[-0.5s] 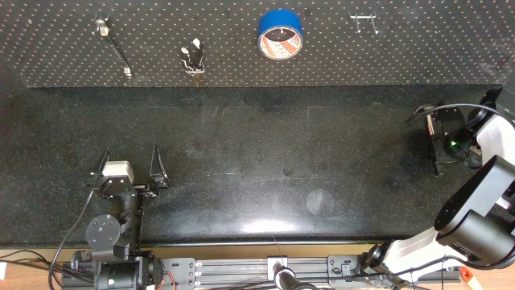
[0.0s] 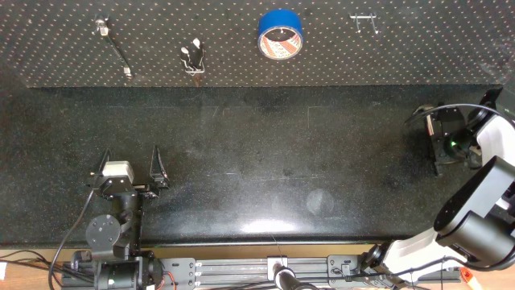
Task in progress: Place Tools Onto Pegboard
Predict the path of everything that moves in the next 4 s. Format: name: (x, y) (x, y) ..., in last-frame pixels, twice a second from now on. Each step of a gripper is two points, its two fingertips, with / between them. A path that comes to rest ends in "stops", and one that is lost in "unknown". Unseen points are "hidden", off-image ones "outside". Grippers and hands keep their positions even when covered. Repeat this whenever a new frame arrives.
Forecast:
claw hammer with black handle: (432, 139) (410, 106) (388, 73) (375, 54) (364, 41) (359, 41) stops
robot's right gripper: (440, 155)/(441, 155) (420, 130)/(422, 130) (393, 94)/(395, 93) (377, 71)/(378, 70) (366, 68)/(370, 67) (369, 59)/(422, 49) (373, 123)/(419, 122) (358, 147)/(397, 146) (356, 148)/(399, 145)

